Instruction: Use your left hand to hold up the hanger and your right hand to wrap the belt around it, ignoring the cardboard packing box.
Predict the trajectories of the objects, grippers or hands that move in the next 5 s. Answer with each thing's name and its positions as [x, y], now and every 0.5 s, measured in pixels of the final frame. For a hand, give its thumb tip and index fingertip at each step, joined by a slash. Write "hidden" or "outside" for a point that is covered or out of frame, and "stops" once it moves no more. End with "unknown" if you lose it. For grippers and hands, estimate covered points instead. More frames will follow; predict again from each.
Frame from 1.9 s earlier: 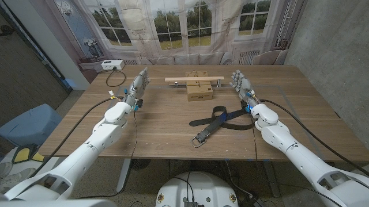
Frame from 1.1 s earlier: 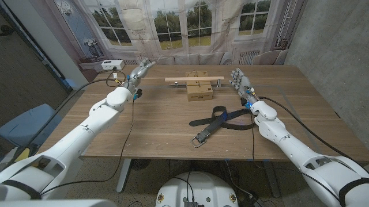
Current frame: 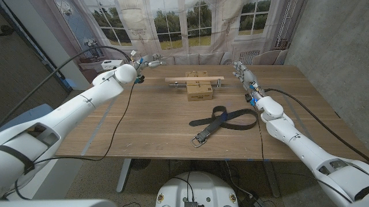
left robot hand: [165, 63]/[160, 56] [169, 62]/[169, 59] [172, 62]/[175, 64] [171, 64]/[176, 69] [171, 67]/[177, 73] [173, 70]/[180, 78] [175, 73]/[182, 82] [176, 77]/[183, 85] [177, 81]/[185, 89] [178, 82]/[183, 89] [179, 85]/[183, 89]
right robot hand: [233, 73]/[238, 62] [235, 73]/[239, 62] [237, 73]/[241, 62] [238, 73]/[242, 62] [239, 73]/[243, 63] [240, 74]/[245, 64] [241, 75]/[246, 65] stops

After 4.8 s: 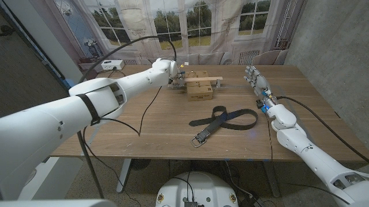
wooden clip hanger: [194, 81] [193, 79] [195, 73] [198, 68] [196, 65] [191, 64] [187, 63] [186, 62] [186, 61] [184, 60] [183, 59]
left robot hand: [178, 83]/[183, 89] [180, 86]/[182, 89] [186, 79]/[182, 80] [186, 73]/[180, 73] [182, 71]/[176, 68] [175, 70]/[170, 64] [169, 69]/[165, 61] [168, 68]/[165, 60] [168, 67]/[165, 59] [166, 65]/[163, 58] [165, 65]/[162, 57]
right robot hand: [244, 77]/[248, 67] [243, 76]/[248, 66] [243, 76]/[247, 66] [242, 79]/[243, 69] [238, 83]/[239, 74] [232, 88]/[234, 80] [226, 93]/[228, 86] [224, 101]/[227, 93] [220, 106]/[223, 97] [219, 110]/[220, 100] [224, 111]/[227, 101]

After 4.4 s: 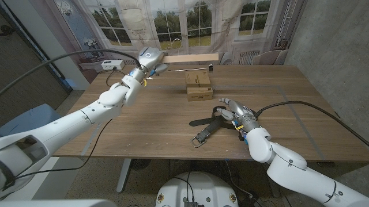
black belt: [222, 122] [222, 122] [222, 122] [222, 122] [221, 122] [221, 121] [221, 119] [222, 116] [226, 113] [231, 106] [235, 92]
right robot hand: [217, 109]/[219, 100] [223, 111]/[225, 101] [229, 112]/[232, 101] [235, 114]/[238, 102] [238, 114]/[241, 107] [238, 112]/[241, 105] [239, 103]/[240, 98] [245, 93]/[246, 88] [254, 83]/[253, 78] [262, 68]/[259, 63] [264, 45]/[261, 39]

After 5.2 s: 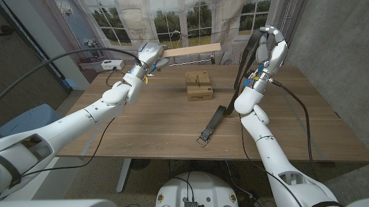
wooden clip hanger: [186, 52] [189, 52] [191, 51] [194, 52] [196, 52] [198, 45] [198, 35] [199, 27] [201, 27] [204, 39] [208, 43]
black belt: [236, 85] [236, 81] [236, 77] [231, 70] [222, 63] [214, 63] [207, 68] [205, 66] [205, 66] [207, 72] [213, 74]
left robot hand: [168, 60]/[165, 52] [171, 59]/[168, 51] [174, 58]/[170, 49] [176, 59]/[173, 50] [178, 58]/[175, 50] [181, 52]/[177, 44] [184, 43]/[179, 35] [184, 36]/[179, 28] [184, 35]/[180, 26] [186, 39]/[185, 30] [187, 41]/[189, 32]
right robot hand: [263, 35]/[260, 29] [259, 32]/[256, 25] [256, 29]/[251, 22] [247, 22]/[242, 15] [232, 13]/[225, 6] [219, 15]/[211, 8] [209, 23]/[200, 17] [210, 46]/[202, 41] [214, 66]/[208, 61] [219, 74]/[214, 70] [228, 74]/[224, 71]

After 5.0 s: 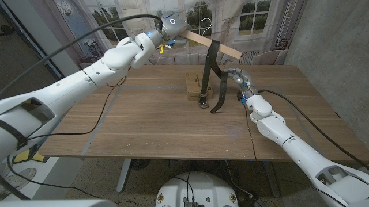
wooden clip hanger: [208, 43] [208, 43] [207, 44] [207, 45] [210, 48] [210, 48] [211, 47] [209, 45] [209, 42] [209, 37] [211, 31]
black belt: [213, 74] [220, 70] [226, 66] [231, 61] [229, 51] [227, 40] [226, 35] [225, 33] [220, 33] [216, 42] [216, 49]
left robot hand: [187, 41]/[189, 32] [186, 44]/[187, 34] [186, 47]/[185, 37] [186, 50]/[184, 40] [190, 53]/[188, 43] [191, 53]/[189, 43] [191, 53]/[189, 43] [191, 52]/[189, 41] [192, 49]/[189, 39] [193, 44]/[189, 35] [194, 38]/[190, 29]
right robot hand: [228, 74]/[224, 71] [236, 62]/[231, 59] [244, 50]/[238, 48] [249, 37]/[242, 36] [241, 21]/[235, 18] [234, 6]/[227, 3] [233, 0]/[225, 0] [233, 0]/[224, 0] [227, 1]/[218, 0] [221, 14]/[213, 8] [219, 43]/[212, 38]

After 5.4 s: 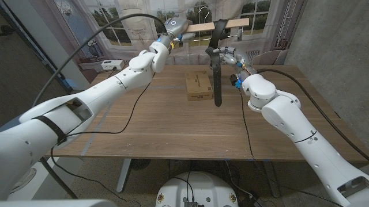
wooden clip hanger: [212, 28] [213, 24] [212, 25] [212, 29] [210, 30] [212, 34] [214, 40] [216, 45] [217, 48] [215, 47] [213, 45]
black belt: [216, 53] [219, 52] [221, 48] [224, 50] [226, 46] [227, 46] [228, 46] [227, 44] [224, 42] [224, 45] [224, 51]
left robot hand: [195, 35]/[190, 26] [195, 33]/[190, 24] [194, 35]/[189, 25] [194, 38]/[189, 29] [193, 41]/[189, 32] [195, 44]/[191, 35] [197, 49]/[194, 39] [199, 53]/[196, 42] [200, 55]/[197, 43] [199, 51]/[197, 40] [197, 48]/[196, 36]
right robot hand: [220, 56]/[213, 51] [225, 67]/[219, 63] [234, 72]/[228, 68] [244, 68]/[239, 64] [248, 57]/[243, 53] [249, 44]/[244, 40] [247, 31]/[241, 28] [241, 21]/[235, 17] [233, 16]/[226, 11] [233, 23]/[225, 19] [232, 38]/[225, 34]

